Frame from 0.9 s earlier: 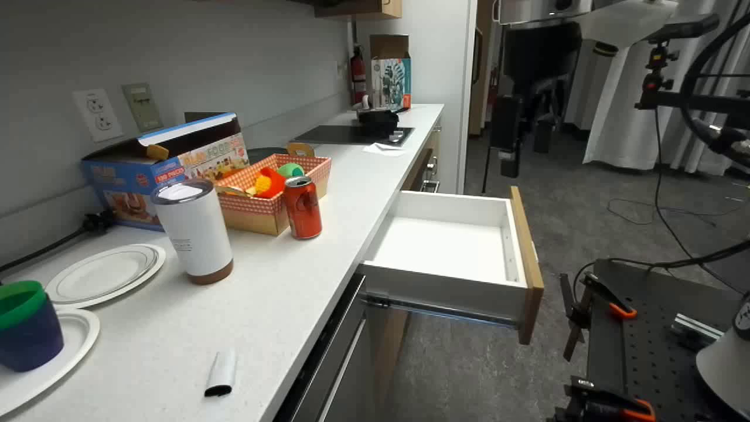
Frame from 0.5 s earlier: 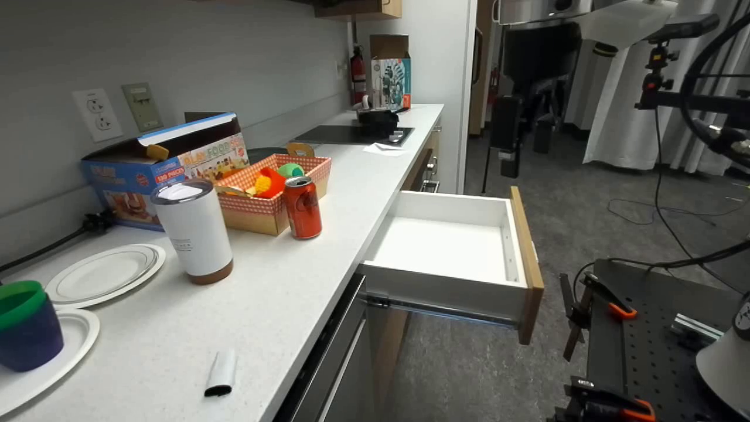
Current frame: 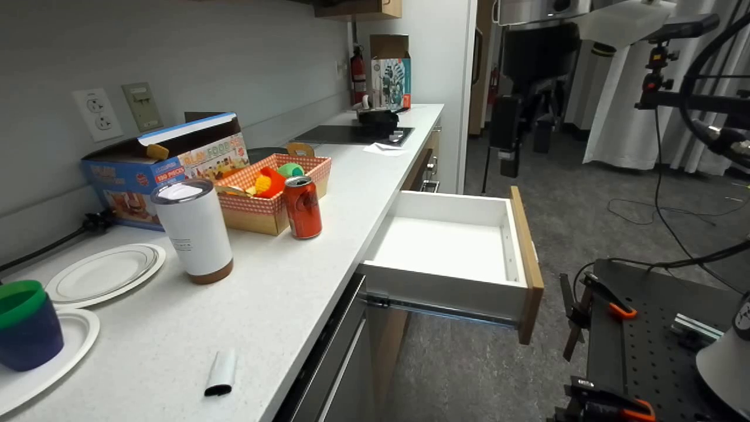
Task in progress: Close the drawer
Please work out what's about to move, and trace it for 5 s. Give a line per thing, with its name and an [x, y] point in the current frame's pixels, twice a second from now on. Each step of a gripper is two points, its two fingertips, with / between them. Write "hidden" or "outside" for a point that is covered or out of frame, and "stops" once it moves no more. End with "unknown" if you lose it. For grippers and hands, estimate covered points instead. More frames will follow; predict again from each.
white drawer with wooden front: [452, 258] [452, 258] [452, 258] [452, 258] [452, 258] [452, 258] [452, 258] [449, 258] [434, 256] [409, 253] [381, 250]
black robot gripper: [509, 176]/[541, 152] [504, 183]/[541, 166] [500, 190]/[541, 179] [504, 192]/[546, 184] [513, 192]/[554, 184] [527, 215]/[568, 208] [539, 237]/[581, 231] [532, 237]/[574, 235] [510, 228]/[552, 229] [482, 226]/[522, 228] [452, 224]/[491, 226]

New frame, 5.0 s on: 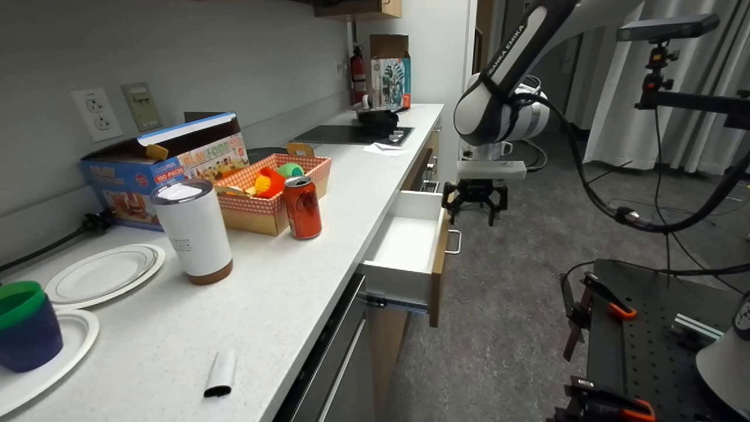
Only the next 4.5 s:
white drawer with wooden front: [381, 250] [352, 247] [330, 245] [327, 245] stops
black robot gripper: [452, 224]/[491, 226] [424, 222]/[461, 224] [401, 223]/[437, 229] [414, 219]/[451, 226] [427, 215]/[464, 224] [441, 204]/[479, 215] [455, 190]/[493, 201] [469, 176]/[506, 189] stops

